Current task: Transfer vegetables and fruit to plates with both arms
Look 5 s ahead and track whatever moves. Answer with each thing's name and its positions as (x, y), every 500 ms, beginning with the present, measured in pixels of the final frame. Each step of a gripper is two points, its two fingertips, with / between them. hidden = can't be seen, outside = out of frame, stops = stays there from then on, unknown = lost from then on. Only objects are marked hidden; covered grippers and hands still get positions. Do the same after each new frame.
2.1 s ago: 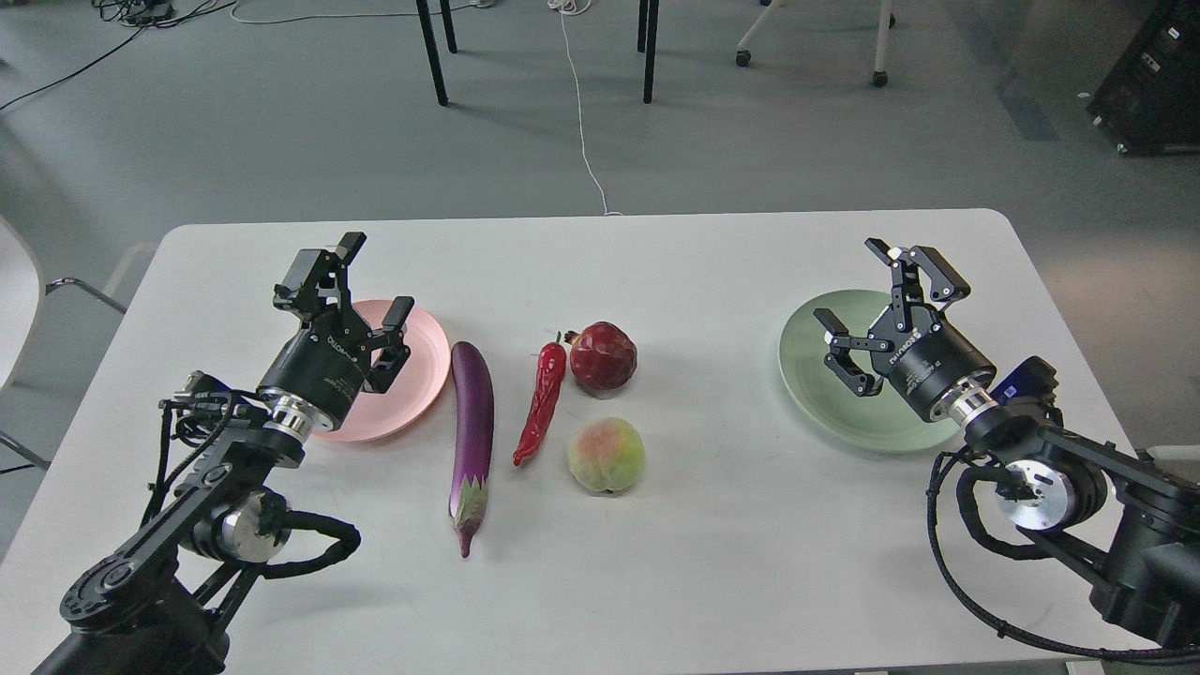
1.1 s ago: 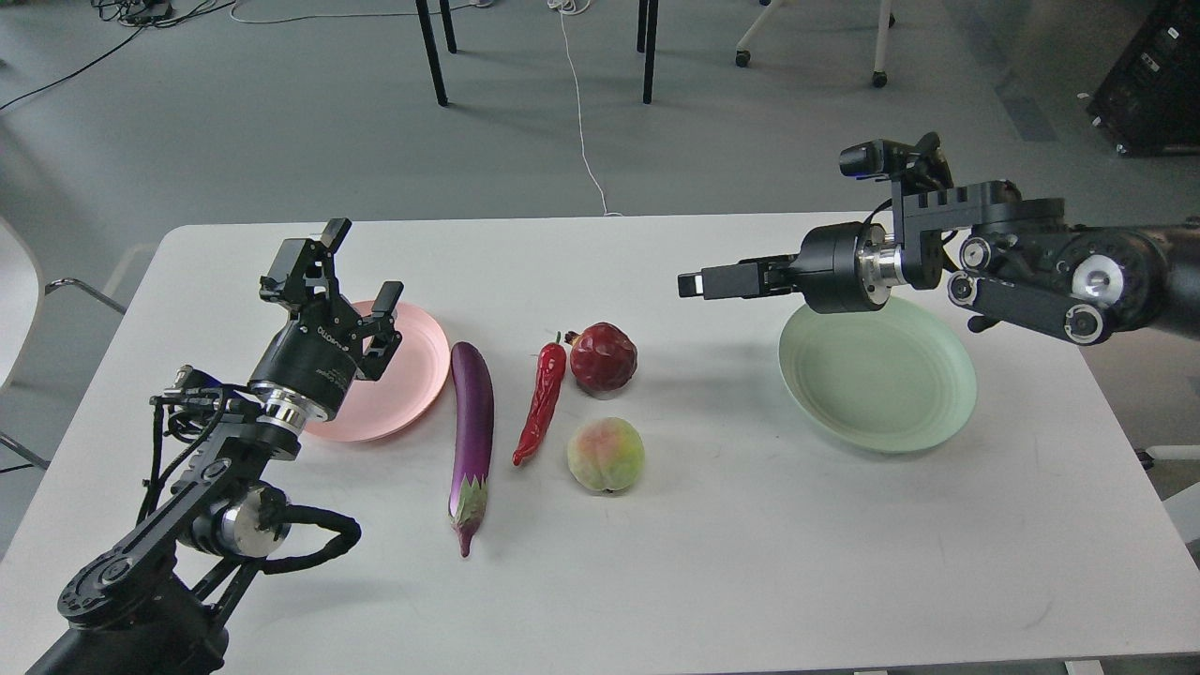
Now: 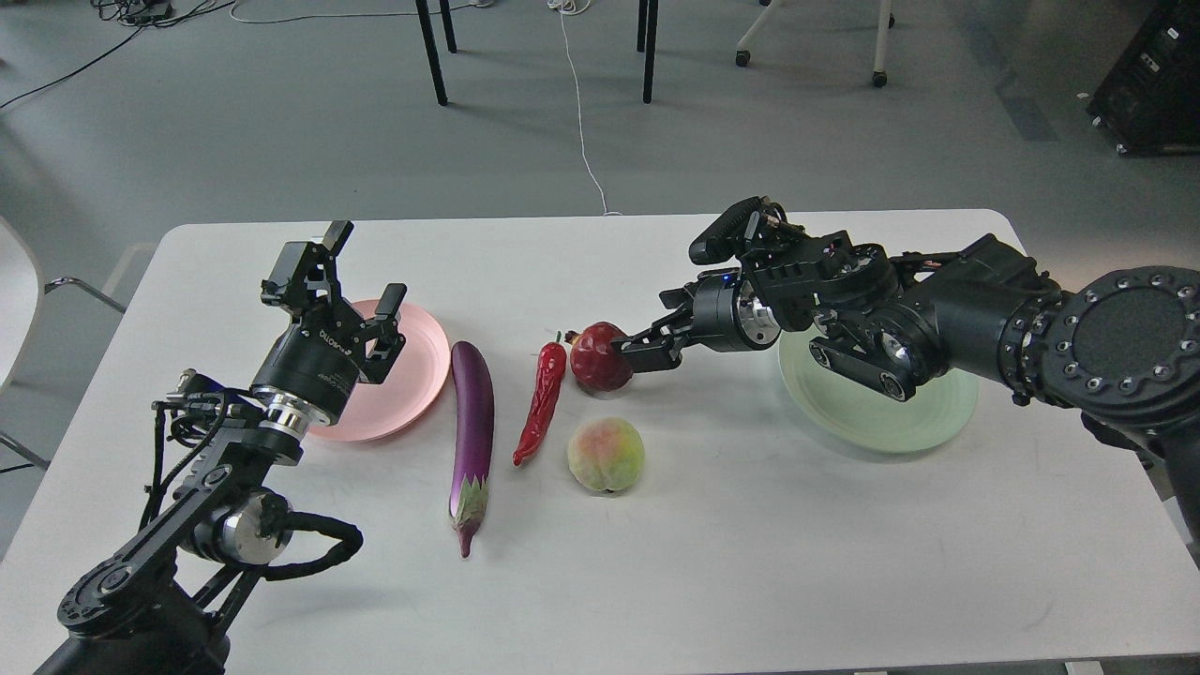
red pomegranate: (602, 356) (602, 356) (601, 355) (600, 350) (599, 345) (638, 314) (777, 278) (878, 312) (887, 319) (931, 334) (935, 338)
robot's right gripper: (622, 348)/(667, 305) (601, 367)/(647, 329) (603, 373)/(648, 335) (600, 365)/(631, 341) (606, 367)/(630, 349) (569, 313)/(594, 293) (727, 256)/(751, 236) (913, 340)/(939, 317) (902, 348)/(949, 303) (840, 298)/(887, 252) (651, 417)/(686, 365)

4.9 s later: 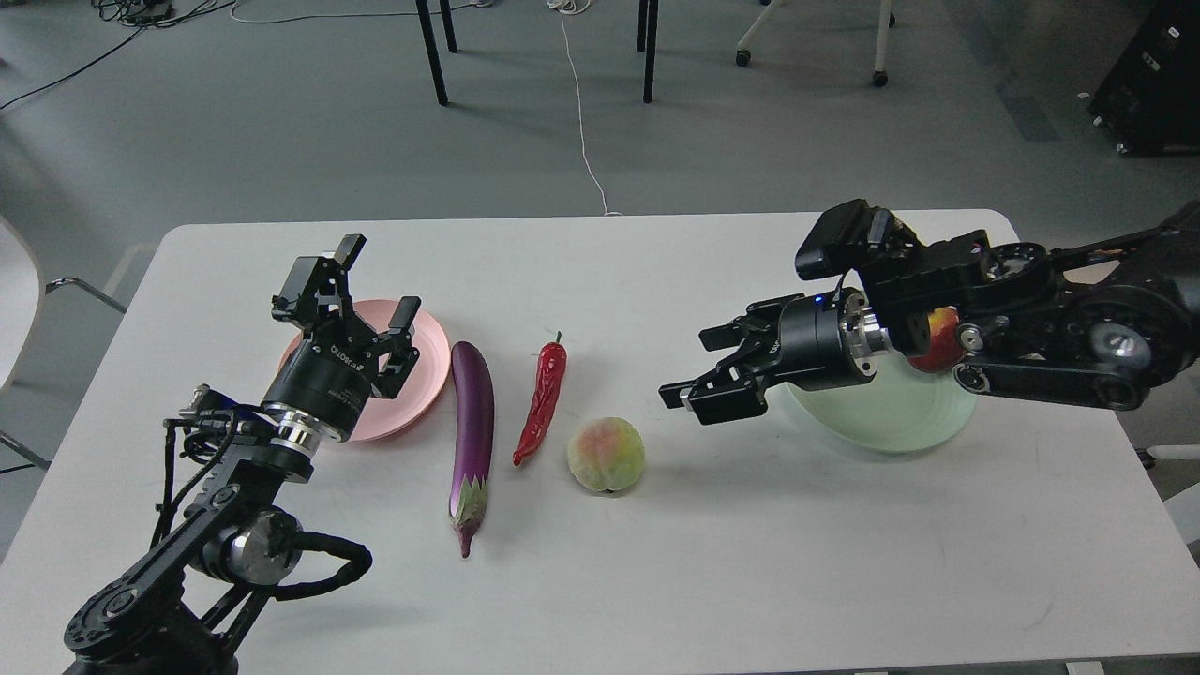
red pomegranate: (936, 339) (932, 334) (925, 344) (920, 356) (919, 362) (922, 365) (939, 354) stops
green-pink peach: (606, 456) (605, 455) (604, 453) (604, 447) (668, 358) (837, 345) (857, 351) stops
robot's left gripper: (363, 240)/(419, 297) (361, 246)/(417, 303) (350, 243)/(408, 299) (345, 240)/(404, 296) (346, 240)/(405, 296) (352, 242)/(411, 298) (332, 220)/(387, 280) (584, 263)/(554, 280) (585, 383)/(532, 346) (580, 409)/(529, 378) (554, 391)/(545, 386)
robot's right gripper: (668, 396)/(705, 345) (604, 470)/(635, 412) (575, 471)/(604, 412) (597, 453)/(612, 422) (656, 340)/(673, 313) (842, 349)/(872, 306) (814, 287)/(864, 247) (885, 155)/(859, 226) (973, 189)/(928, 259) stops

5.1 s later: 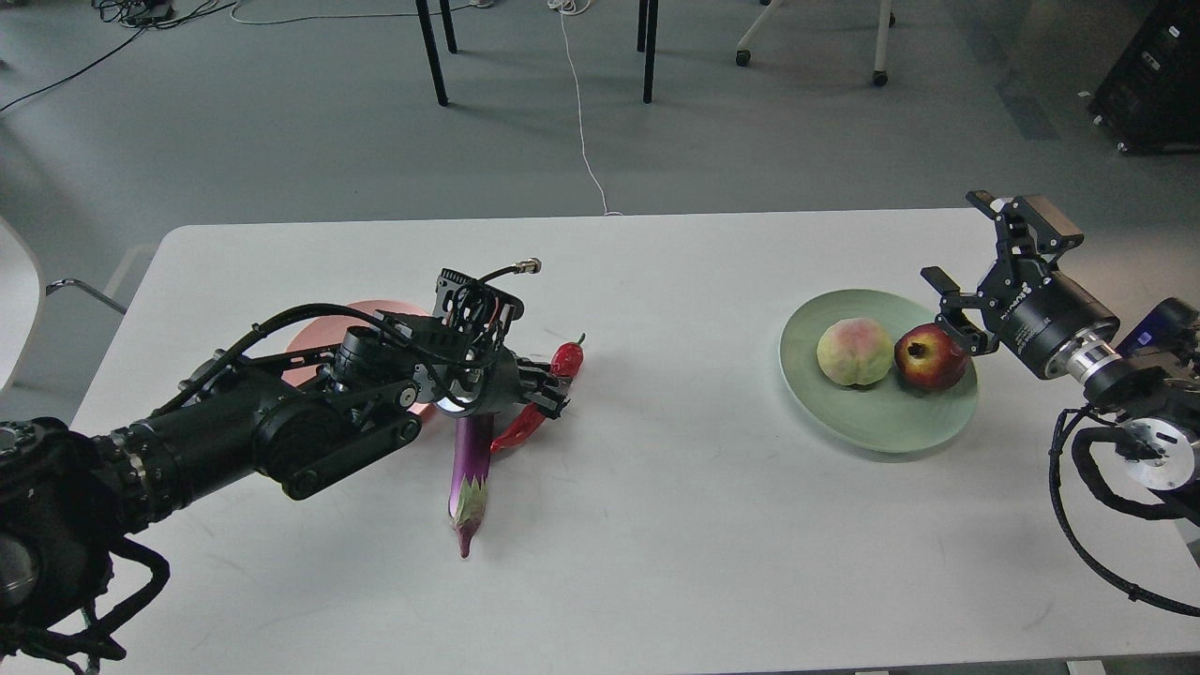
red chili pepper: (544, 398) (516, 370) (457, 335) (387, 343) (358, 368) (349, 371) stops
robot's left gripper: (558, 390)/(549, 385) (627, 342)/(616, 339) (519, 289)/(507, 287) (401, 334)/(387, 333) (383, 336)/(319, 336) (494, 359)/(435, 344) (488, 434)/(429, 415) (485, 433)/(427, 415) (490, 428)/(432, 409) (489, 437)/(441, 421) (478, 443)/(464, 438)
robot's right gripper: (972, 195)/(928, 265) (974, 203)/(930, 272) (971, 211)/(928, 280) (949, 216)/(906, 284) stops

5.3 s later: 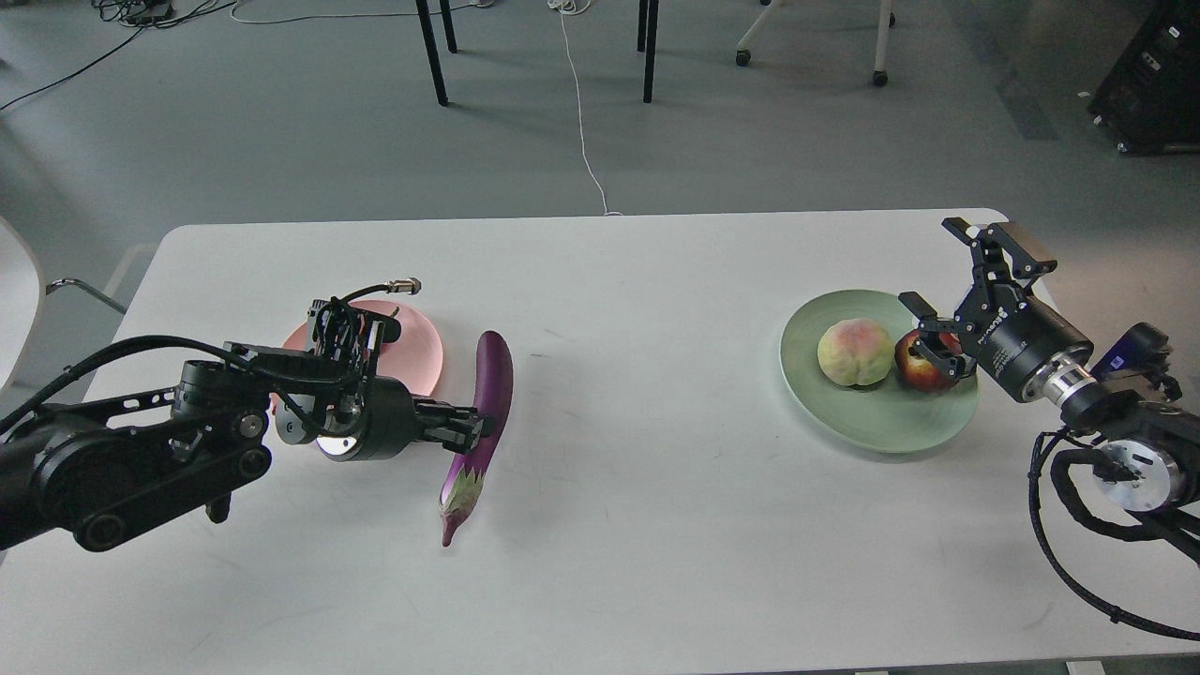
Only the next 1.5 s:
purple eggplant: (480, 435) (389, 361) (396, 383) (392, 384)
robot's left gripper: (492, 427)/(479, 422) (404, 338)/(376, 335) (408, 304)/(348, 306) (369, 141)/(393, 217)
robot's right gripper: (948, 221)/(906, 289) (948, 220)/(906, 288) (950, 215)/(907, 284) (937, 154)/(889, 227)

